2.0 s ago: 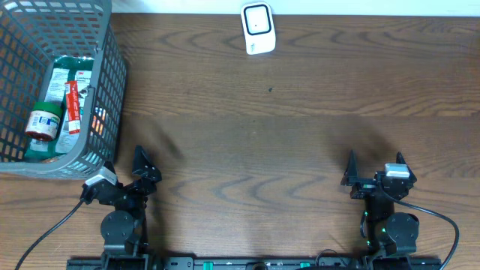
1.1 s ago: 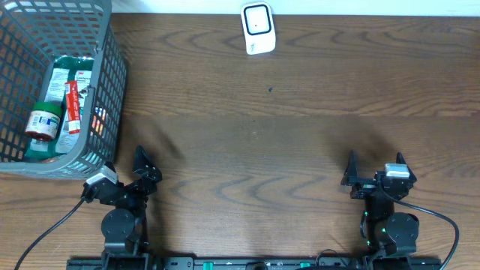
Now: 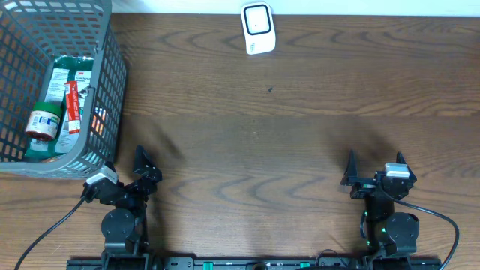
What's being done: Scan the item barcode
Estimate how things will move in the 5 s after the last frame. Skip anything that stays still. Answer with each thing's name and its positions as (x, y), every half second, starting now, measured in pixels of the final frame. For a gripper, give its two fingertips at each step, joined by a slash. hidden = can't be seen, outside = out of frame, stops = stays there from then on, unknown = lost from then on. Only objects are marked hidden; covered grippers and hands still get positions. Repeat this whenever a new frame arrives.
robot's left gripper: (110, 162)/(140, 148) (110, 162)/(140, 148) (110, 162)/(140, 148) (110, 162)/(140, 148) (110, 162)/(140, 148) (110, 162)/(140, 148) (110, 162)/(140, 148) (110, 162)/(141, 148) (110, 174)/(143, 159) (75, 149)/(120, 132) (82, 84)/(132, 74)

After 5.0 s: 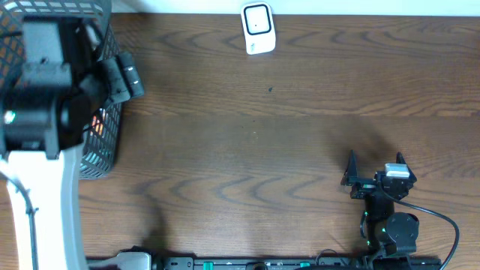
robot's left gripper: (82, 84)/(132, 74) (71, 64)/(120, 51) outside/(33, 38) outside/(19, 51) outside/(25, 58) outside/(4, 62) outside/(11, 59) outside/(16, 45) outside/(27, 52) stops

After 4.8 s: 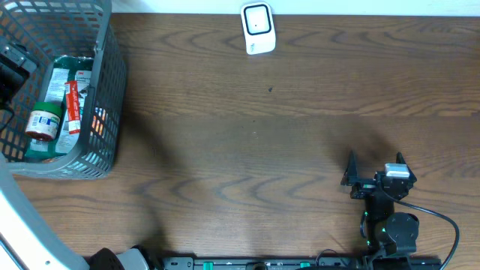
white jar with green lid: (43, 121) (43, 121) (43, 121) (43, 121) (43, 121) (43, 121) (47, 121) (50, 120) (50, 120) (49, 119) (33, 106)
robot's left gripper: outside/(27, 51) (0, 86)/(33, 52) outside/(36, 52) outside/(34, 61) (14, 91)/(56, 78) (25, 111)/(65, 106) (31, 124)/(69, 118) (36, 125)/(72, 118) (33, 129)/(68, 123) (36, 132)/(62, 125) (21, 116)/(48, 107)

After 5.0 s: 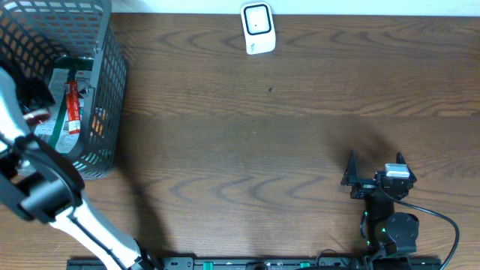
white jar with green lid: (33, 106) hidden (95, 34) (154, 72) (213, 110) (273, 149) (277, 151) stops
robot's left gripper: (21, 116)/(48, 107) outside/(10, 48) (87, 50)/(123, 46) (217, 109)/(243, 117) (256, 145)/(279, 154) (259, 152)/(282, 156) (259, 152)/(291, 159) (259, 150)/(292, 158) (264, 122)/(300, 134) (205, 74)/(249, 87) outside/(41, 45)

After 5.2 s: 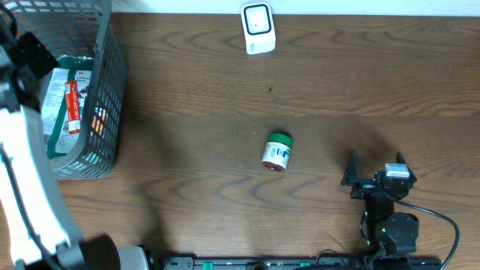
red stick sachet: (73, 107) (73, 107) (73, 107) (67, 102) (39, 76) (38, 64) (146, 106) (234, 141) (243, 147) (245, 149) (248, 149)
robot's left gripper: outside/(31, 58) (36, 98)/(62, 87) (57, 110)/(80, 101) (62, 108)/(82, 101) (70, 100)/(71, 100) (20, 44)/(22, 43) (178, 99)/(179, 99) (240, 141)/(242, 141) (235, 138)/(259, 140) (234, 141)/(238, 142) (232, 159)/(236, 160)

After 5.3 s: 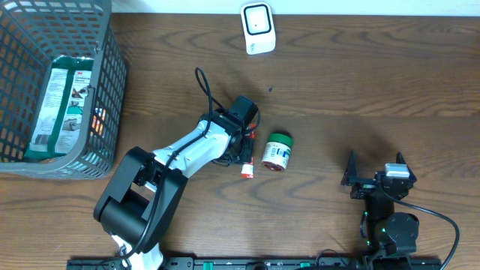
robot's left gripper: (237, 156)/(241, 157) (238, 148)/(243, 149) (233, 142)/(240, 143) (109, 56)/(140, 48) (26, 122)/(51, 94) (62, 160)/(72, 127) (73, 163)/(77, 130) (74, 163)/(77, 130) (81, 168)/(84, 137) (83, 161)/(84, 141) (75, 144)/(75, 142)

